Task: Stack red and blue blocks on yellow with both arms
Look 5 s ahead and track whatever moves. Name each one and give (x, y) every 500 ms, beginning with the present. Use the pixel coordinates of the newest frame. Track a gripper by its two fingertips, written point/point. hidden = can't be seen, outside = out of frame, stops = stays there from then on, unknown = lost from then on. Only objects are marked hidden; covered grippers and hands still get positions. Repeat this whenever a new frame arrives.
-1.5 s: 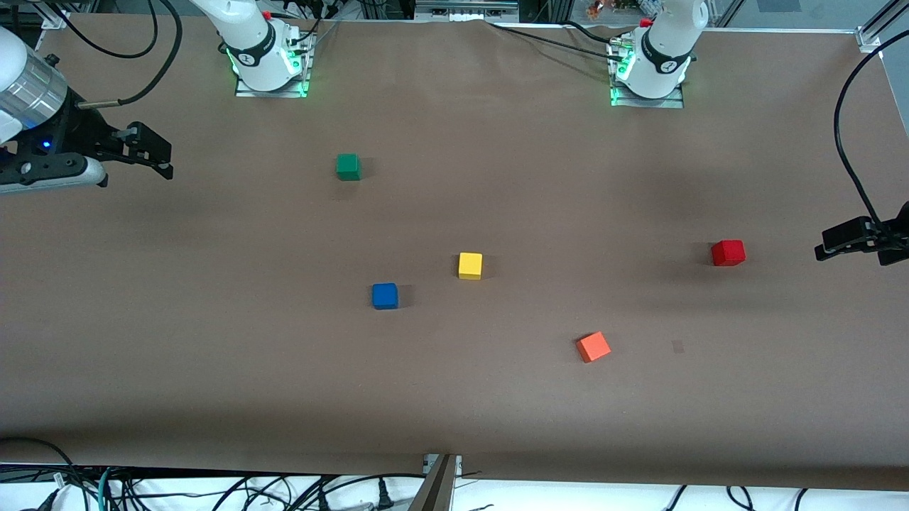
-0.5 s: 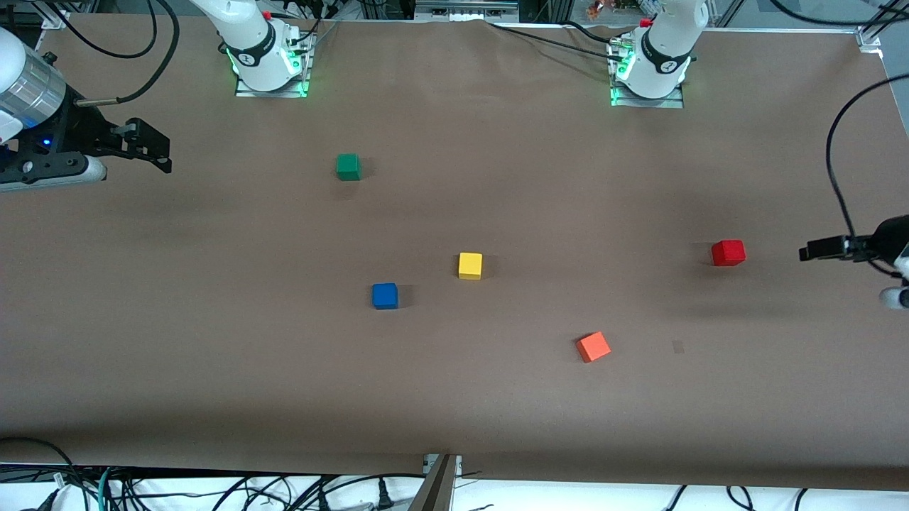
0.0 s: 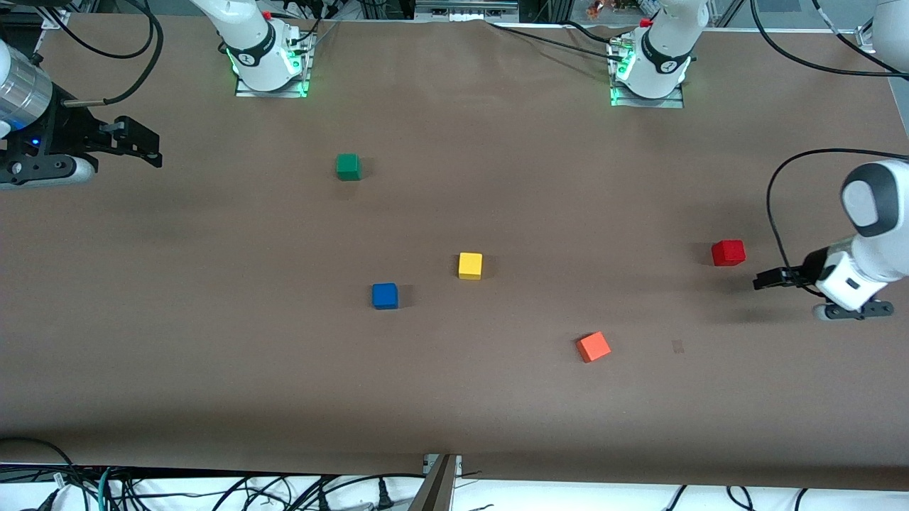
red block: (729, 253) (729, 253) (729, 253) (729, 253) (719, 258) (703, 269) (638, 280) (558, 280) (492, 264) (484, 261) (476, 259)
robot's left gripper: (757, 285)/(796, 283) (724, 267)/(758, 265) (717, 247)/(750, 244) (715, 245)/(749, 242) (718, 243)/(738, 242) (703, 254)/(724, 255) (624, 266)/(648, 266) (530, 270)/(554, 270) (477, 258)/(500, 257) (461, 249)/(484, 248) (459, 246)/(481, 245)

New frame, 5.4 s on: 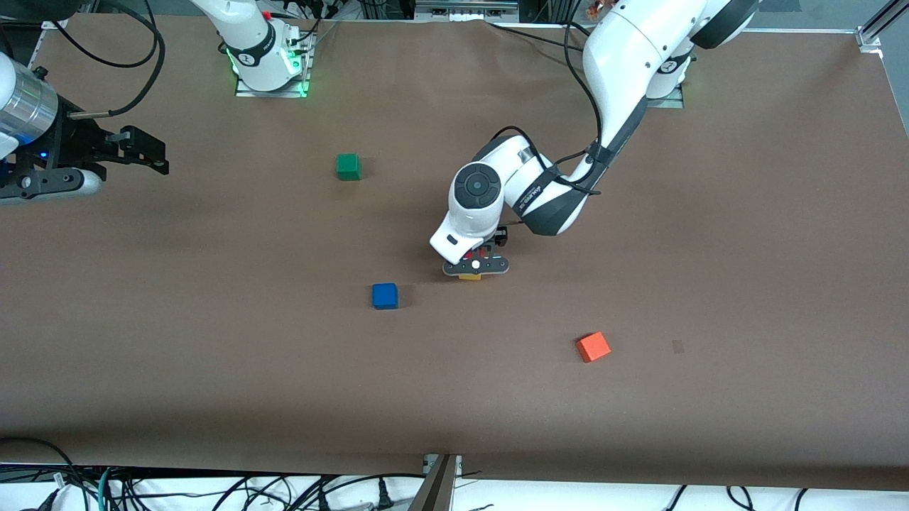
blue block: (385, 295) (385, 295) (385, 295) (385, 295) (385, 295) (385, 295) (385, 296) (388, 293) (408, 265) (449, 242) hidden
robot's left gripper: (455, 246)/(486, 245) (493, 259)/(535, 254) (638, 311)/(687, 304) (760, 308)/(813, 299) (776, 277)/(832, 267) (762, 235)/(815, 225) (751, 220)/(803, 210) (754, 223)/(805, 212) stops
robot's right gripper: (107, 175)/(164, 169) (110, 178)/(167, 172) (139, 195)/(194, 187) (187, 243)/(233, 234) (276, 260)/(321, 254) (349, 290)/(388, 289) (366, 299)/(403, 298) (371, 300)/(393, 300) (387, 273)/(412, 273) (437, 239)/(463, 238) (456, 248)/(481, 246)

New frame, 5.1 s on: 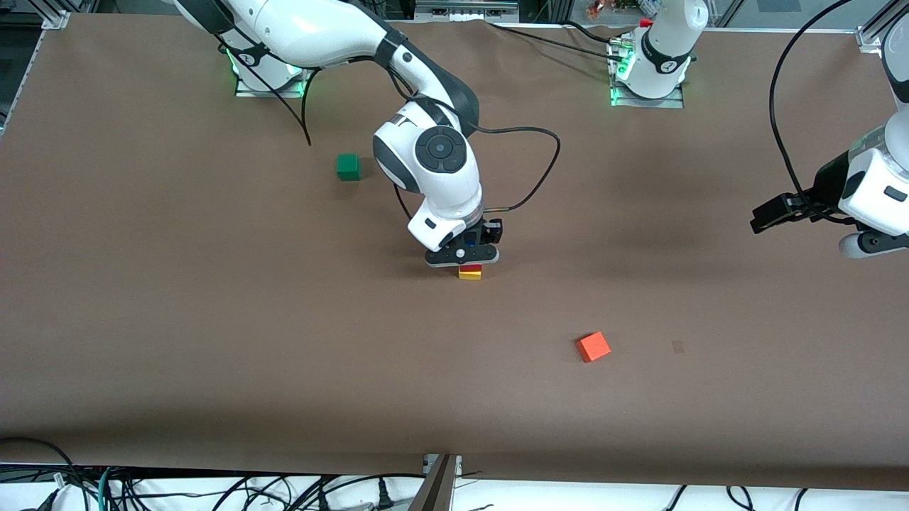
robot's right gripper: (457, 249)/(481, 247) (454, 252)/(479, 250) (458, 252)/(482, 250) (454, 251)/(486, 249) (448, 252)/(489, 251) (387, 250)/(435, 254) (302, 207)/(357, 206) (170, 157)/(228, 152) (165, 184)/(219, 179) (159, 191)/(213, 186) (160, 192)/(214, 186)

